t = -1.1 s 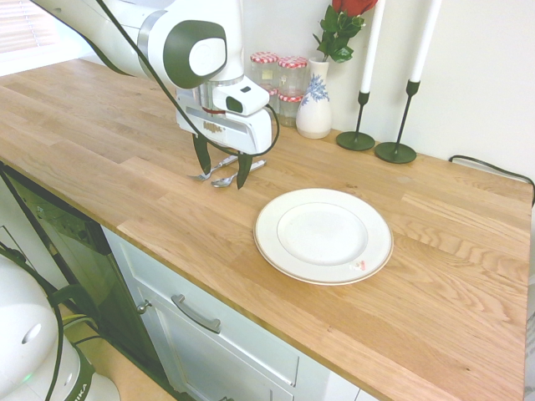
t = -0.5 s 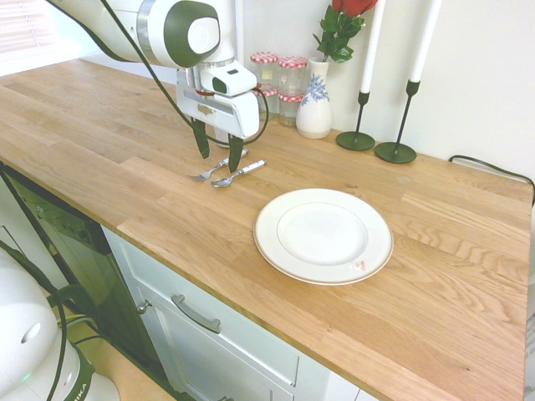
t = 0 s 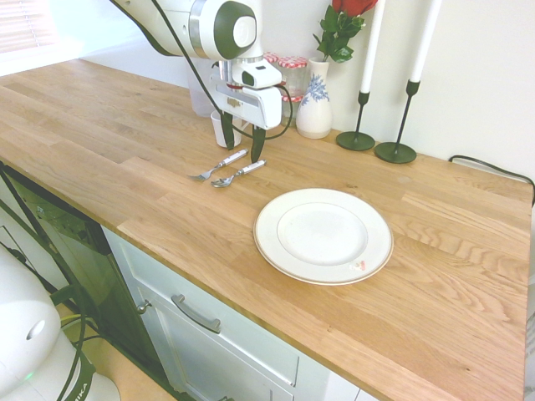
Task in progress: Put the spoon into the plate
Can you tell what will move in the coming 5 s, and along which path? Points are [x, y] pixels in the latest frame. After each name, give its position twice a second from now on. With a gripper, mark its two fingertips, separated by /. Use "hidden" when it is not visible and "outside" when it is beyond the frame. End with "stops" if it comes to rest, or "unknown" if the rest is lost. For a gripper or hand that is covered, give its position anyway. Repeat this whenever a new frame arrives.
metal spoon with white handle: [237, 174] [237, 174] [237, 174] [237, 174] [237, 174] [237, 173] [237, 169] [241, 157] [266, 171] [295, 191] [314, 214]
gripper: [254, 158]/[232, 146] [258, 166]/[236, 154] [259, 173]/[236, 161] [262, 173]/[239, 161] [260, 172]/[239, 162] [258, 168]/[245, 162] [253, 165]/[248, 163] [255, 153]/[254, 153] [288, 146]/[287, 145] [319, 176]/[317, 175] [335, 203]/[334, 202]

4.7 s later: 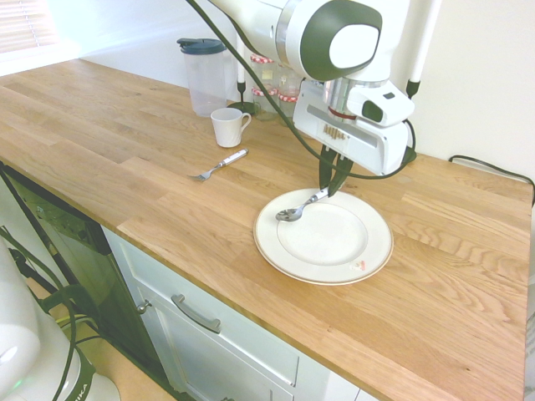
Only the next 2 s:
metal spoon with white handle: [308, 203] [320, 223] [325, 227] stops
gripper: [329, 191]/[327, 190] [342, 212]/[340, 210] [346, 216]/[344, 215] [346, 215]/[345, 214] [346, 214]/[340, 211]

